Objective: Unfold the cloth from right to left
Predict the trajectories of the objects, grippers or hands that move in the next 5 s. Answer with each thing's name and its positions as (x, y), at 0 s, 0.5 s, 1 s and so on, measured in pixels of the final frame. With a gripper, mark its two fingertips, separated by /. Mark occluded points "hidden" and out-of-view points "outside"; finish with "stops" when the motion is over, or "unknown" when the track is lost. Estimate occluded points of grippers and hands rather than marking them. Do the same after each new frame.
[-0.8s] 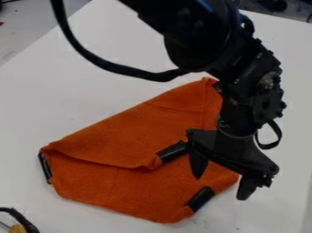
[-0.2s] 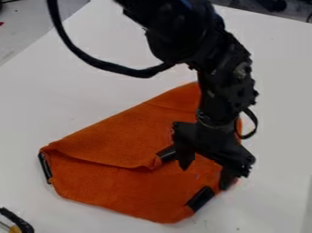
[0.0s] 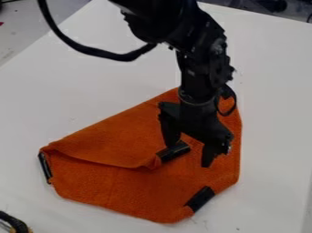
orange cloth: (154, 159) (154, 159) (154, 159) (154, 159) (153, 159) (151, 158) (148, 153) (143, 144) (145, 141) (141, 135) (134, 126)
black robot gripper: (170, 148)/(205, 167) (163, 139)/(195, 158) (163, 141)/(194, 159) (170, 148)/(188, 158) (175, 152)/(182, 155) (161, 127)/(168, 130) (132, 100)/(138, 102) (121, 90)/(128, 92) (117, 80)/(123, 82) (108, 68)/(118, 74) (98, 56)/(114, 70)

